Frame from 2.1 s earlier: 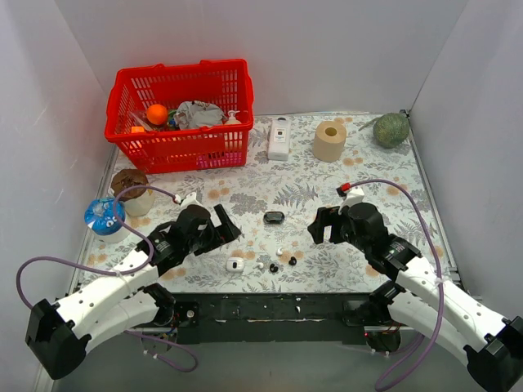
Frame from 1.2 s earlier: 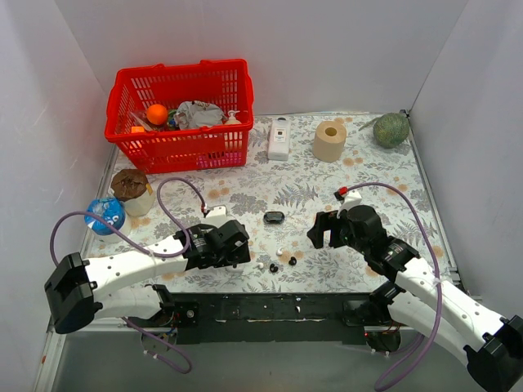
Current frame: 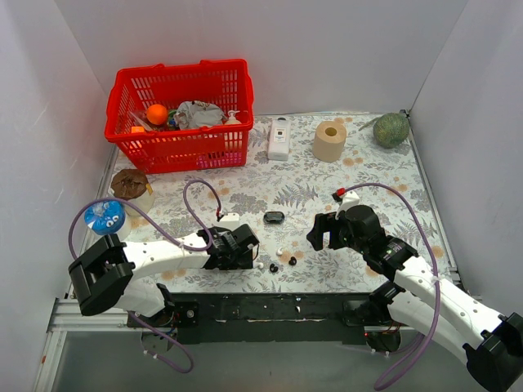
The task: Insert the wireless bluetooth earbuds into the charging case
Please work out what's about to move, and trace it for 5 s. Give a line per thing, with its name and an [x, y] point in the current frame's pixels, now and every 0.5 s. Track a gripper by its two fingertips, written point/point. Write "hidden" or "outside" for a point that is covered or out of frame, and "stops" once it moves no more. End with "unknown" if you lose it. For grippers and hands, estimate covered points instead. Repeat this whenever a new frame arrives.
robot's left gripper: [217, 263]/[245, 262] [222, 262]/[243, 261] [227, 262]/[244, 262] [247, 237]/[261, 244] [258, 220]/[270, 235] [259, 214]/[271, 231] stops
robot's right gripper: [308, 235]/[330, 230] [308, 236]/[330, 230] [307, 236]/[329, 230] [293, 211]/[314, 203] [280, 213]/[299, 203] [260, 221]/[279, 206] [260, 220]/[280, 207] [262, 218]/[280, 206] [268, 215]/[286, 203] [261, 218]/[275, 207] [264, 215]/[270, 211]

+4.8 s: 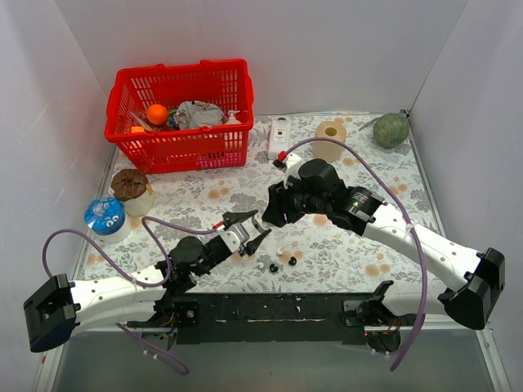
white charging case: [260, 223] [260, 222] [268, 214] [275, 214] [277, 218] [273, 221] [272, 222] [267, 222] [253, 222] [248, 226] [243, 223]
robot's left gripper: [259, 212]/[271, 228] [258, 211]/[270, 227] [247, 200]/[273, 223] [261, 200]/[274, 226] [274, 219]/[275, 240] [275, 221]/[275, 235] [275, 225]/[275, 232] [272, 226]/[272, 233] [257, 225]/[259, 233] [252, 228]/[254, 237] [247, 225]/[250, 233]
robot's right gripper: [263, 217]/[273, 210] [265, 214]/[266, 214] [274, 205]/[274, 205] [291, 196]/[291, 196] [278, 209]/[278, 209] [273, 211]/[273, 211] [272, 213]/[272, 213] [271, 210]/[280, 194] [292, 221]/[303, 213] [290, 235]/[301, 226] [293, 256]/[302, 251]

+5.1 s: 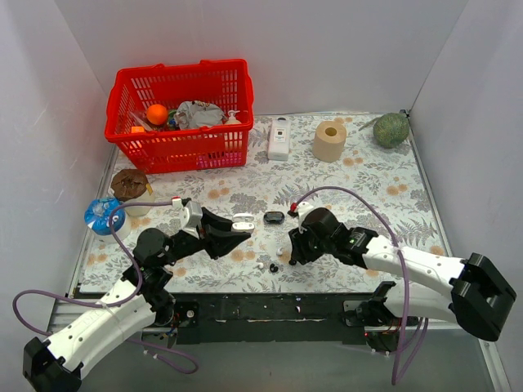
robot's right gripper: [292, 255]/[299, 250] [270, 265]/[270, 265] [267, 269]/[267, 269] [283, 247]/[283, 247] [285, 254]/[285, 254] [279, 253]/[279, 253] [269, 251]/[276, 246] [267, 244]/[276, 234] [267, 251]/[275, 241] [270, 246]/[272, 244] [278, 239]/[281, 238]

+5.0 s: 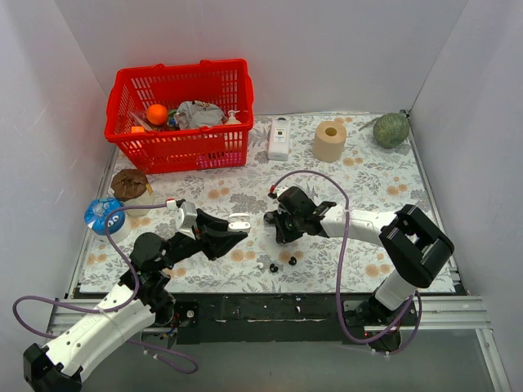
white charging case: [239, 223] [239, 223] [239, 223] [239, 223] [239, 224] [239, 224] [246, 207] [262, 174] stops
white earbud: hidden hidden hidden hidden hidden hidden hidden [275, 169] [269, 169] [262, 169] [258, 170]
robot's left gripper: [243, 225]/[247, 232] [243, 225]/[247, 232] [243, 225]/[246, 232] [243, 226]/[246, 233] [243, 226]/[246, 233] [243, 226]/[246, 233] [251, 207]/[254, 214] [267, 175]/[271, 183] [271, 175]/[275, 183] stops
robot's right gripper: [278, 240]/[280, 238] [276, 238]/[285, 234] [275, 238]/[285, 234] [275, 238]/[285, 234] [277, 239]/[286, 236] [281, 240]/[285, 238] [282, 183]/[286, 180] [273, 172]/[276, 168] [259, 178]/[262, 174] [257, 172]/[260, 168] [254, 173]/[257, 169]

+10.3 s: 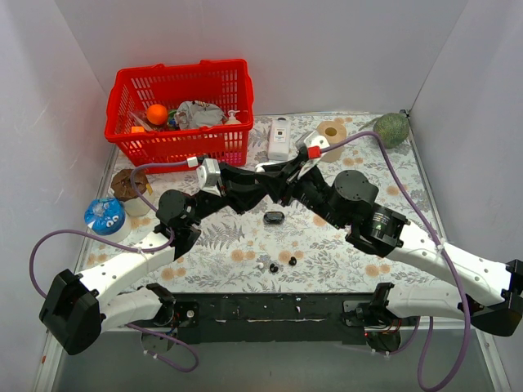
white charging case: [263, 173] [262, 172] [261, 171] [261, 173] [262, 175] [264, 178] [262, 189] [258, 202] [259, 219] [263, 249] [261, 258]
white earbud: [260, 169] [260, 172] [261, 173] [261, 174] hidden hidden hidden [278, 260] stops
black earbud: [293, 261] [293, 261] [293, 261] [293, 261] [293, 261] [293, 261] [290, 258] [286, 254] stops
robot's left gripper: [272, 175]/[275, 184] [272, 174]/[275, 183] [271, 174]/[274, 182] [271, 174]/[275, 183] [272, 178]/[276, 186] [272, 181]/[276, 189] [262, 204]/[267, 210] [259, 208]/[264, 213] [265, 218]/[266, 226] [268, 254]/[265, 267] [268, 256]/[265, 269]
robot's right gripper: [255, 173]/[261, 167] [252, 176]/[264, 167] [263, 168]/[278, 159] [266, 167]/[269, 164] [249, 179]/[255, 173] [256, 179]/[259, 176] [281, 195]/[292, 186] [290, 209]/[302, 203] [299, 212]/[310, 207] [303, 215]/[314, 210] [303, 212]/[314, 208]

